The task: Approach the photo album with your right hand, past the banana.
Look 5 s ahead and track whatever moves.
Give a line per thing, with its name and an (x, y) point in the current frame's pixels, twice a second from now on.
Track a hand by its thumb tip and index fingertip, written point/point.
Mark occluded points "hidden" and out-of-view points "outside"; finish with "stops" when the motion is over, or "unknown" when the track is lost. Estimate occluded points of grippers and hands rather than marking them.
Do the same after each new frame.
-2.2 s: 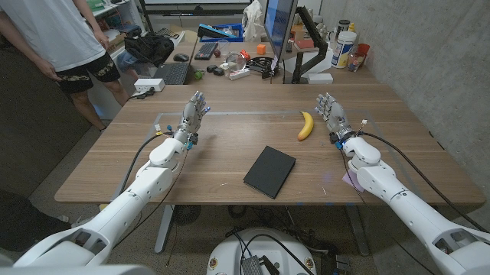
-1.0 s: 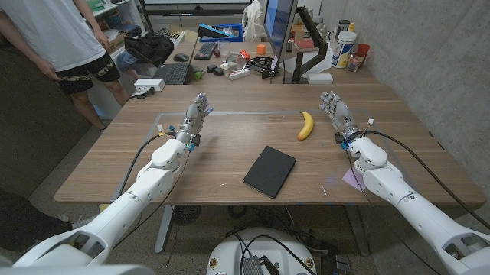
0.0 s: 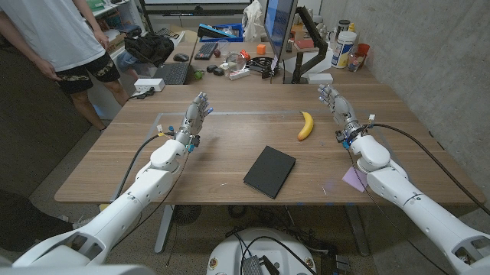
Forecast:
right robot hand: (319, 98)/(320, 86) (319, 95)/(319, 84) (320, 92)/(319, 81) (321, 89)/(318, 78) (321, 86)/(317, 77) (320, 84)/(315, 75) (318, 83)/(311, 75) (316, 84)/(307, 76) (313, 88)/(303, 79) (309, 92)/(299, 82) (306, 99)/(297, 86)
human hand on the left: (57, 73)/(62, 79) (58, 74)/(62, 80) (58, 75)/(61, 81) (57, 76)/(61, 83) (54, 77)/(58, 85) (49, 77)/(54, 84) (46, 77)/(52, 84) (47, 77)/(52, 84) (49, 77)/(54, 83) (56, 75)/(59, 81) (68, 62)/(73, 71)
human hand on the right: (100, 44)/(106, 50) (100, 44)/(106, 50) (100, 44)/(106, 50) (100, 44)/(106, 50) (102, 49)/(108, 56) (104, 62)/(111, 68) (106, 67)/(114, 73) (107, 66)/(114, 73) (106, 64)/(113, 71) (99, 59)/(106, 65) (75, 48)/(80, 53)

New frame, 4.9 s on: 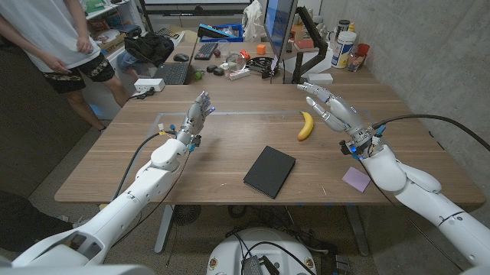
right robot hand: (306, 98)/(297, 86) (303, 103)/(294, 90) (299, 107)/(290, 94) (294, 111)/(286, 98) (290, 116)/(282, 102) (287, 121)/(278, 107) (283, 126)/(274, 112) (280, 130)/(271, 116) (276, 133)/(267, 120) (273, 137)/(265, 124) (271, 140)/(263, 128)
human hand on the left: (66, 65)/(70, 73) (84, 46)/(87, 53) (86, 46)/(86, 52) (88, 46)/(85, 52) (90, 47)/(84, 52) (90, 47)/(85, 52) (90, 47)/(85, 52) (89, 47)/(85, 53) (89, 48)/(84, 53) (88, 49)/(84, 55) (86, 51)/(84, 56)
human hand on the right: (77, 50)/(83, 54) (57, 40)/(61, 47) (56, 41)/(61, 47) (56, 41)/(60, 47) stops

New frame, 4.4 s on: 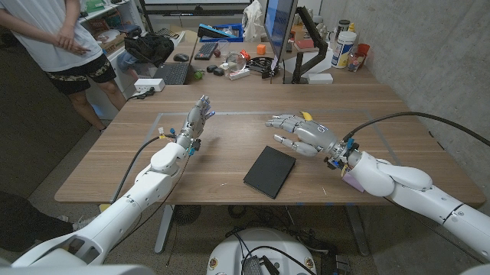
right robot hand: (273, 136)/(265, 124) (271, 139)/(263, 127) (269, 142)/(261, 131) (267, 145)/(259, 133) (264, 148)/(256, 136) (262, 150)/(253, 138) (260, 152)/(253, 140) (259, 154)/(251, 142) (257, 155)/(249, 143) (255, 156)/(248, 145) (254, 158)/(246, 146)

